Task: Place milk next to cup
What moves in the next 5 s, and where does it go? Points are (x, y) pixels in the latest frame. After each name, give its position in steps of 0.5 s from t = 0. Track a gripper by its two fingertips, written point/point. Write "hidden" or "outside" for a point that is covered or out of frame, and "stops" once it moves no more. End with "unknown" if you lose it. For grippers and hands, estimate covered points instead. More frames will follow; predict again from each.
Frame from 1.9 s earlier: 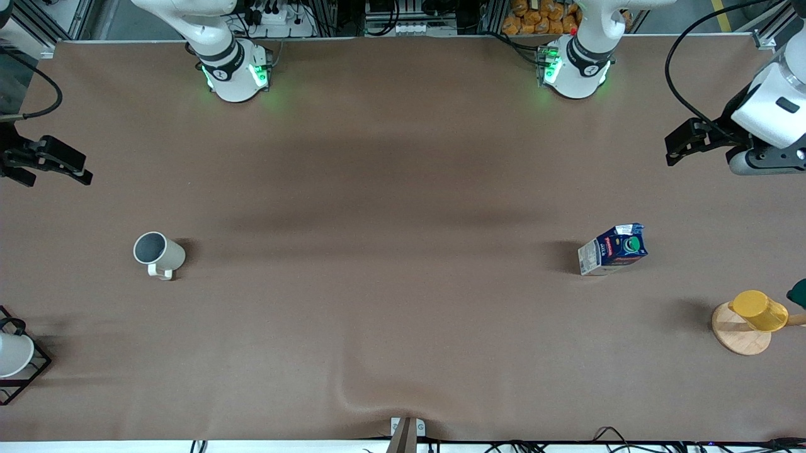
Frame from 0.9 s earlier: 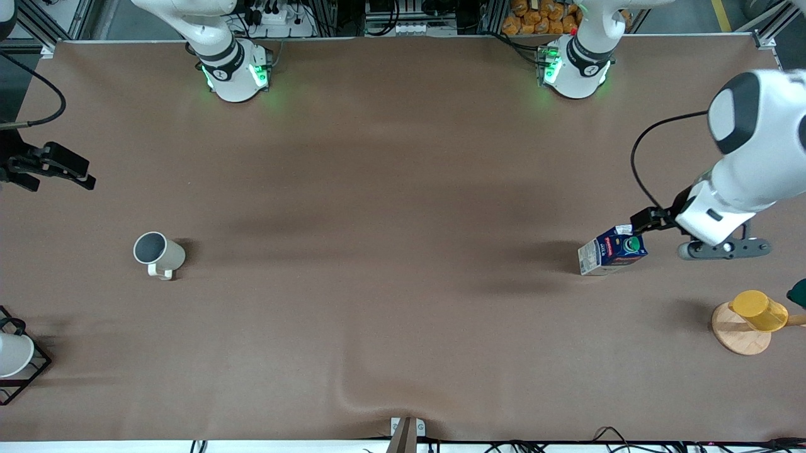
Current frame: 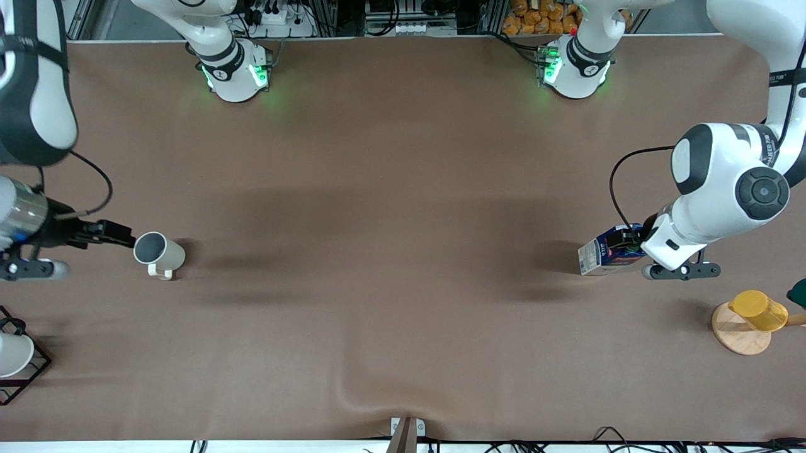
grey mug: (159, 254) (159, 254) (159, 254) (159, 254) (159, 253) (159, 254) (155, 272) hidden hidden hidden (380, 220)
blue and white milk carton: (612, 249) (612, 249) (617, 250) (621, 250) (624, 236) (623, 226) (611, 227) (613, 227) (614, 228) (613, 226) (599, 222)
robot's left gripper: (612, 247)/(651, 245) (614, 248)/(639, 247) (619, 249)/(635, 249) (627, 244)/(644, 243) (632, 228)/(651, 227) (631, 213)/(651, 214) (620, 212)/(640, 213) (623, 213)/(643, 214) (623, 213)/(643, 214) (623, 212)/(643, 213) (614, 209)/(634, 210)
robot's right gripper: (89, 244)/(132, 243) (106, 266)/(144, 261) (143, 259)/(176, 250) (150, 247)/(183, 237) (163, 240)/(185, 234) (169, 242)/(171, 242) (182, 266)/(185, 265) (293, 244)/(295, 243) (381, 219)/(383, 219) (390, 218)/(399, 217) (343, 222)/(379, 219)

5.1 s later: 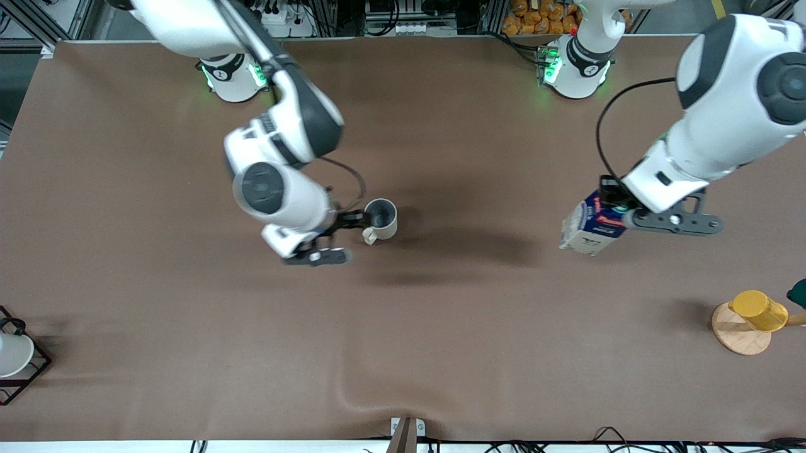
blue and white milk carton: (596, 221) (517, 196) (462, 174) (409, 154) (393, 167) (384, 173) (384, 179) stops
robot's left gripper: (603, 206)/(622, 208) (521, 176)/(540, 177) (457, 145)/(475, 145) (403, 142)/(419, 140) (384, 159)/(399, 157) (374, 163)/(389, 162) (377, 172)/(392, 171) (372, 173)/(392, 172) (362, 174)/(402, 171) (485, 206)/(531, 194) (598, 215)/(647, 204)
robot's right gripper: (322, 227)/(360, 225) (198, 243)/(236, 240) (118, 218)/(162, 215) (69, 187)/(118, 183) (44, 175)/(96, 172) (33, 173)/(86, 171) (18, 171)/(72, 170) (21, 172)/(75, 170) (22, 172)/(76, 170) (22, 172)/(76, 170) (29, 173)/(83, 171)

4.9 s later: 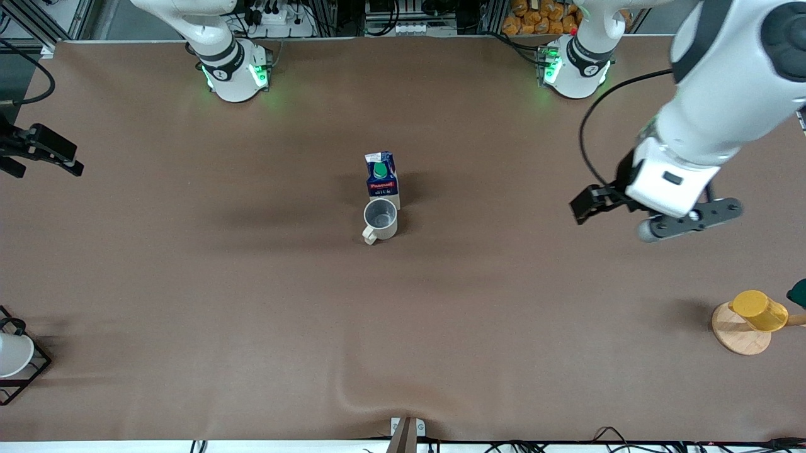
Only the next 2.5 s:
robot's left gripper: (580, 220)/(628, 207) (655, 186)/(710, 178) (670, 173)/(725, 166) (672, 165)/(727, 159) stops

